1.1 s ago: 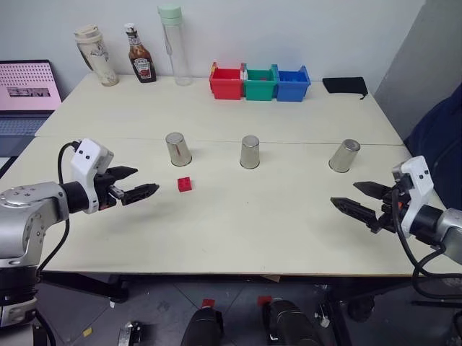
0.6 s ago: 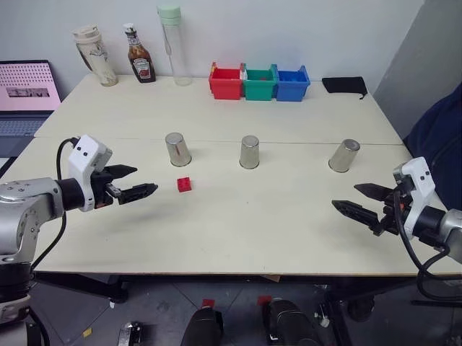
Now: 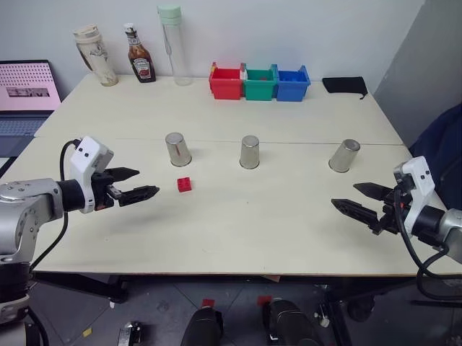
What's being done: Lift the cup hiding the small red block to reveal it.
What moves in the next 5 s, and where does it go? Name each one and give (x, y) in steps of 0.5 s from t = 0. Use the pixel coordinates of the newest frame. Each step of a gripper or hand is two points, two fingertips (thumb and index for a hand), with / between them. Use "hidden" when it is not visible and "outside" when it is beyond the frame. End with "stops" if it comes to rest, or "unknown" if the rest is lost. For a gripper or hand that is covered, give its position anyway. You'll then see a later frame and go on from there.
steel cup: (178, 149) (178, 149) (179, 153) (180, 158) (197, 147) (235, 146) (254, 155) (253, 155) (251, 154) (256, 153) (269, 148)
steel cup: (250, 152) (250, 152) (250, 152) (250, 152) (231, 158) (192, 161) (174, 151) (172, 152) stops
left gripper: (139, 172)/(160, 189) (141, 172)/(160, 189) (139, 170)/(159, 187) (136, 168)/(156, 186) (136, 166)/(155, 185) (137, 166)/(155, 184) (149, 166)/(167, 185) (175, 165)/(195, 185) (202, 165)/(223, 185) (214, 160)/(235, 181) (214, 160)/(235, 180)
right gripper: (353, 185)/(331, 200) (354, 187)/(332, 200) (355, 186)/(333, 199) (356, 185)/(334, 198) (356, 184)/(334, 197) (354, 183)/(332, 196) (340, 178)/(318, 191) (306, 166)/(285, 177) (272, 153)/(253, 163) (263, 145)/(245, 153) (278, 141)/(259, 148)
hand on the left: outside (257, 84)/(253, 76) (197, 134)/(180, 127) (192, 159)/(166, 155) (209, 152)/(187, 148) (246, 151)/(226, 148) (266, 165)/(243, 161) outside outside outside outside
hand on the right: outside outside outside outside (226, 128)/(219, 143) (186, 146)/(175, 157) (167, 141)/(157, 151) outside outside outside outside

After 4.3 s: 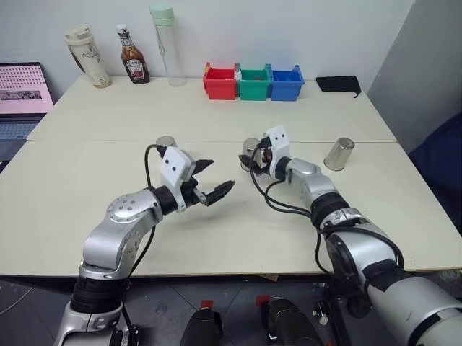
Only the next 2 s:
steel cup: (250, 154) (263, 150) (276, 146) (288, 158) (289, 159)
right gripper: (258, 147)/(239, 156) (272, 142)/(253, 150) (286, 138)/(268, 144) (298, 149)/(280, 154) (300, 160)/(279, 168)

